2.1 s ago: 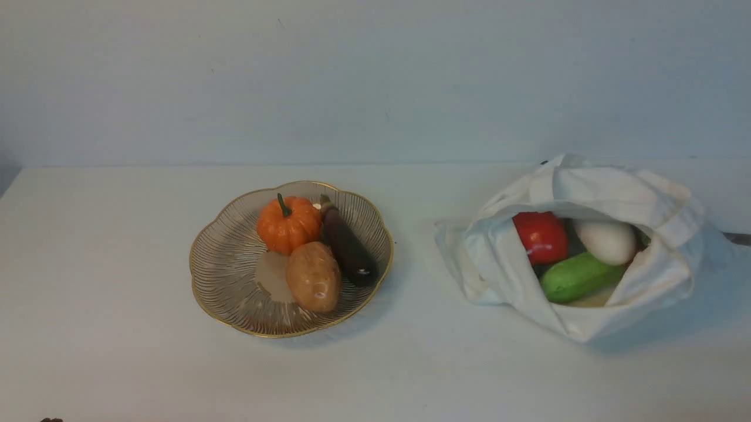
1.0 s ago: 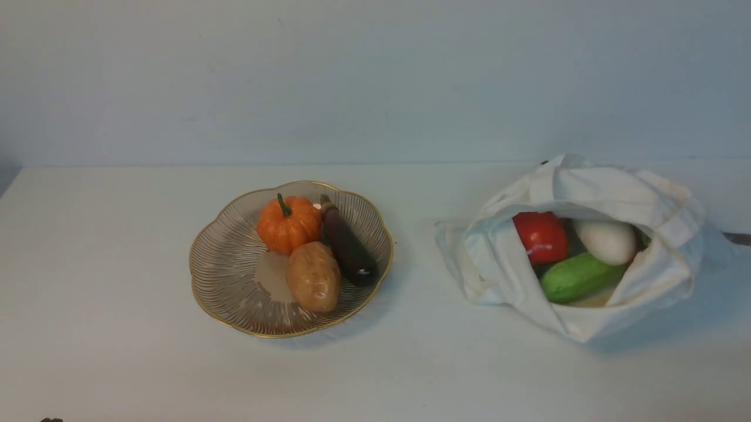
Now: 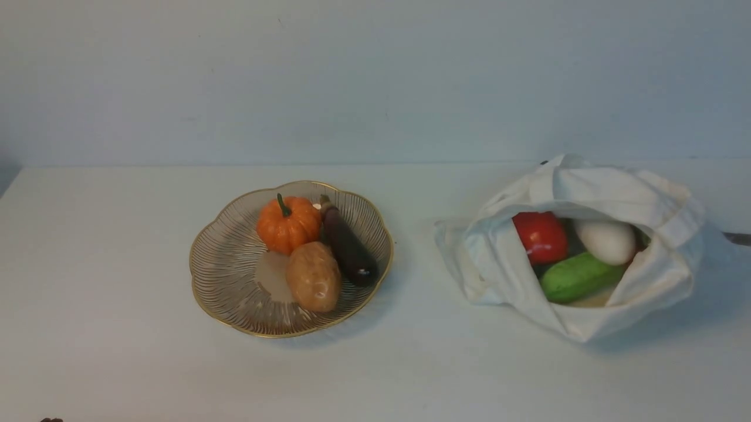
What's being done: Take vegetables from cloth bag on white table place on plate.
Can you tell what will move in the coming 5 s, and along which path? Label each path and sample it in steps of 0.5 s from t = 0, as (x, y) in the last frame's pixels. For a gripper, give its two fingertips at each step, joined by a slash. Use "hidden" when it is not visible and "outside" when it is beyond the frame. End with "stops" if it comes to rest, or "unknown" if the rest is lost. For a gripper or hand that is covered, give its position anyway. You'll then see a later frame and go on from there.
white radish with green leaves: (602, 236) hidden hidden hidden (659, 231) hidden hidden hidden (586, 253) (582, 258) (432, 234)
white cloth bag: (580, 247) (580, 247) (580, 247) (580, 250) (621, 248) (626, 241) (618, 239) (601, 246) (584, 252) stops
green cucumber: (586, 275) (586, 275) (586, 275) (588, 278) (634, 263) (645, 254) (638, 253) (617, 266) (596, 278) (590, 275) (594, 272)
red bell pepper: (539, 238) (539, 238) (539, 238) (540, 238) (588, 241) (597, 232) (588, 230) (566, 243) (543, 255) (535, 260) hidden
orange carrot: hidden hidden hidden hidden (688, 233) hidden hidden hidden hidden (624, 238) hidden
robot's right gripper: outside (699, 199)/(700, 199) (600, 242)/(601, 242) (587, 249)/(604, 236) (614, 239)/(666, 217) (626, 234)/(676, 207) (625, 232)/(667, 202) (615, 233)/(646, 213) (601, 288)/(638, 274) (624, 306)/(664, 290) (483, 298)/(513, 281)

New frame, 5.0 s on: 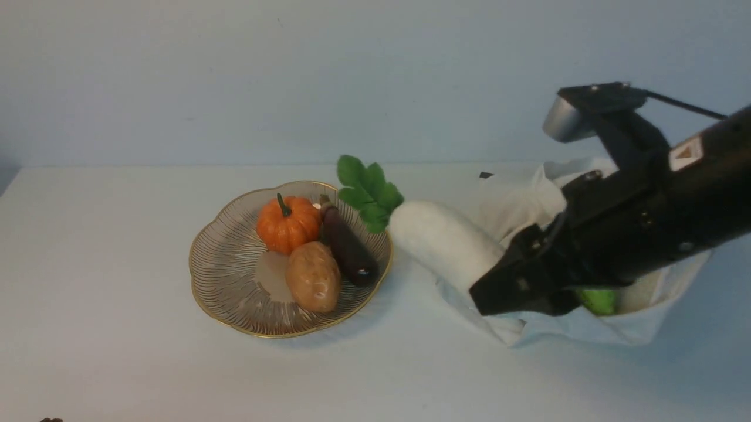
white radish with green leaves: (432, 234) (251, 225) (245, 241) (253, 284) stops
robot's right gripper: (483, 298)/(513, 281) (303, 266)/(333, 243) (273, 277)/(302, 260) (286, 254)/(337, 223) outside outside outside outside outside outside outside

